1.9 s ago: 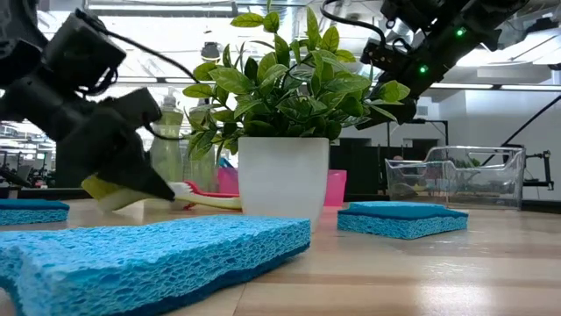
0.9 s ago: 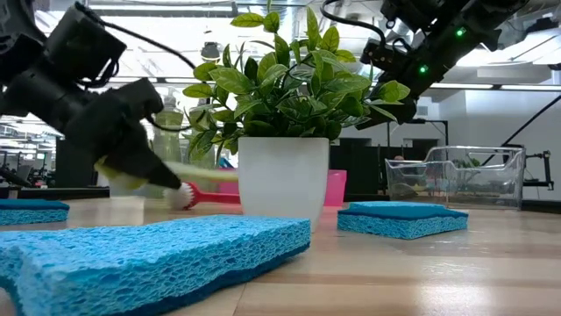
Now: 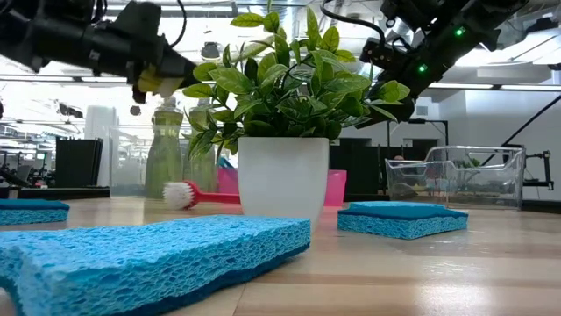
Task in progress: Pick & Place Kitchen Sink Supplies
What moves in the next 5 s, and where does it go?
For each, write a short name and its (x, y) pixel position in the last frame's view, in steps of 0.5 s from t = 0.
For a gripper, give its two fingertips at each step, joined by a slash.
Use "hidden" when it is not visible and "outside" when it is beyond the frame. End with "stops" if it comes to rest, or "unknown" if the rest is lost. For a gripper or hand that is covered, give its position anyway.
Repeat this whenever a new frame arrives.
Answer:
robot's left gripper: (203, 81)/(206, 74) (237, 72)/(242, 67) (266, 92)/(273, 91) (266, 116)/(268, 116) (268, 114)/(270, 115) (269, 81)/(275, 80) (235, 106)/(240, 105) (204, 158)/(207, 162) (210, 192)/(211, 195) (208, 211)/(210, 213) (210, 203)/(211, 204)
robot's right gripper: (359, 110)/(360, 108) (367, 119)/(368, 117) (383, 132)/(383, 129) (384, 132)/(383, 129) (384, 132)/(383, 129) (384, 132)/(383, 129) (383, 132)/(383, 128) (379, 129)/(379, 125) stops

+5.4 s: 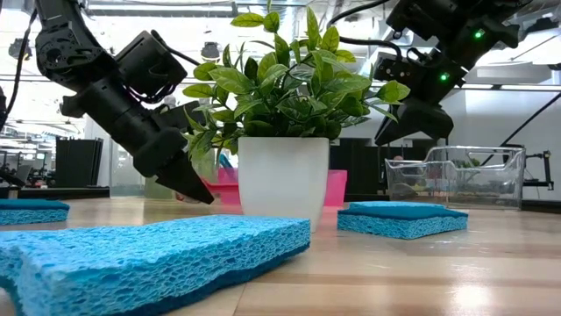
red dish brush: (217, 189) (217, 189) (218, 167) (219, 145) (219, 123) hidden hidden hidden (273, 81) hidden hidden
robot's left gripper: (211, 202)/(212, 203) (213, 201)/(213, 202) (219, 186)/(220, 186) (225, 141)/(226, 139) (230, 125)/(231, 122) (252, 94)/(254, 91) (268, 68)/(271, 64) (269, 67)/(272, 63) (271, 86)/(274, 84) (272, 113)/(276, 111) (269, 114)/(277, 112)

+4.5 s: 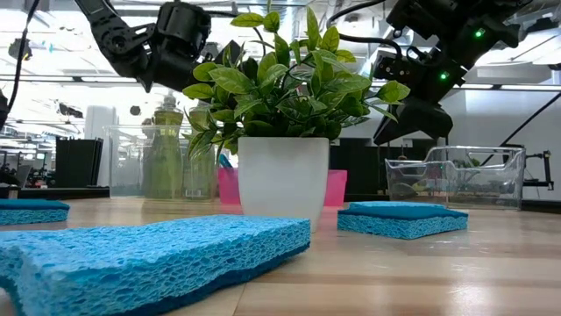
blue sponge: (396, 210) (396, 210) (396, 210) (396, 210) (396, 210) (395, 209) (394, 209) (397, 200) (401, 193) (407, 207) (408, 210)
robot's left gripper: (272, 113)/(276, 111) (269, 114)/(277, 112) (267, 115)/(277, 112) (269, 88)/(279, 82) (251, 23)/(254, 10) (207, 79)/(202, 64) (201, 88)/(196, 73) stops
robot's right gripper: (378, 128)/(378, 124) (378, 128)/(378, 124) (379, 128)/(378, 125) (390, 141)/(388, 138) (420, 152)/(414, 151) (418, 164)/(412, 163) (423, 233)/(416, 228) (419, 216)/(418, 216) (423, 161)/(423, 161) (424, 152)/(423, 152) (427, 157)/(417, 153)

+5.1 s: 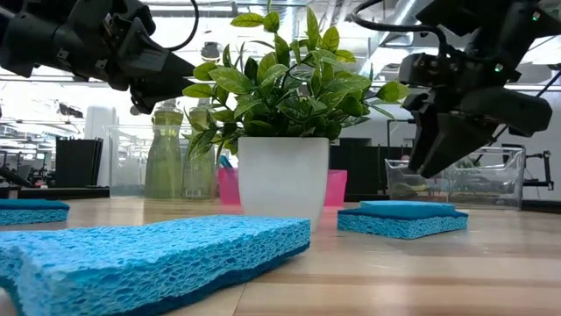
blue sponge: (408, 210) (408, 210) (408, 206) (411, 193) (420, 166) (429, 138) (432, 146) (430, 197) stops
robot's left gripper: (201, 88)/(197, 72) (201, 88)/(197, 72) (201, 88)/(196, 72) (201, 88)/(196, 72) (201, 88)/(197, 72) (201, 88)/(197, 72) (201, 88)/(197, 72) (201, 88)/(196, 72) (172, 42)/(152, 23) (167, 37)/(148, 15) (182, 56)/(172, 35)
robot's right gripper: (427, 158)/(415, 153) (432, 174)/(419, 168) (434, 232)/(427, 226) (416, 173)/(416, 173) (403, 112)/(403, 112) (433, 94)/(433, 94) (445, 122)/(447, 121) (442, 122)/(447, 119) (428, 85)/(432, 83) (439, 89)/(432, 89) (465, 138)/(448, 133)

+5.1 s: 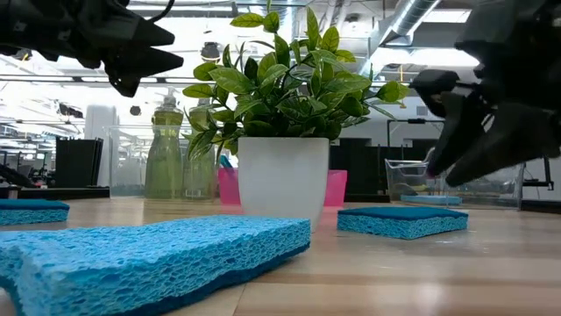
blue sponge with dark scouring pad: (402, 222) (400, 221) (399, 221) (400, 222) (402, 221) (406, 220) (407, 220) (406, 219) (412, 217) (435, 209) (425, 154)
robot's left gripper: (183, 59)/(174, 39) (183, 60)/(174, 39) (183, 60)/(174, 40) (183, 60)/(174, 40) (183, 60)/(174, 40) (183, 60)/(174, 40) (183, 60)/(174, 40) (183, 60)/(174, 40) (183, 60)/(174, 40) (185, 63)/(178, 44) (187, 68)/(185, 50)
robot's right gripper: (466, 148)/(448, 142) (466, 197)/(445, 187) (469, 158)/(447, 150) (469, 159)/(447, 152) (459, 236)/(438, 225) (464, 196)/(447, 190) (478, 127)/(446, 126) (453, 232)/(421, 217) (450, 221)/(447, 220) (478, 190)/(478, 190) (474, 142)/(474, 142)

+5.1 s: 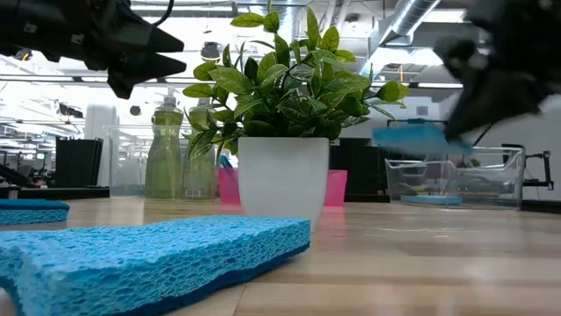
blue sponge with dark scouring pad: (422, 140) (396, 55) (426, 111) (464, 177) (472, 178) stops
blue sponge with dark scouring pad: (26, 212) (26, 212) (26, 212) (26, 212) (26, 212) (26, 212) (26, 212) (26, 212) (26, 212) (60, 211) (98, 210)
robot's left gripper: (186, 65)/(184, 46) (186, 64)/(183, 46) (186, 64)/(183, 46) (178, 50)/(164, 24) (121, 135)/(102, 113) (67, 165)/(36, 143) (89, 140)/(59, 117) (58, 128)/(34, 116) outside (25, 210)/outside (81, 210)/(76, 213)
robot's right gripper: (458, 115)/(458, 115) (414, 39)/(414, 39) (430, 86)/(432, 84) (428, 87)/(435, 82) (430, 75)/(434, 73) (443, 52)/(442, 52) outside outside stops

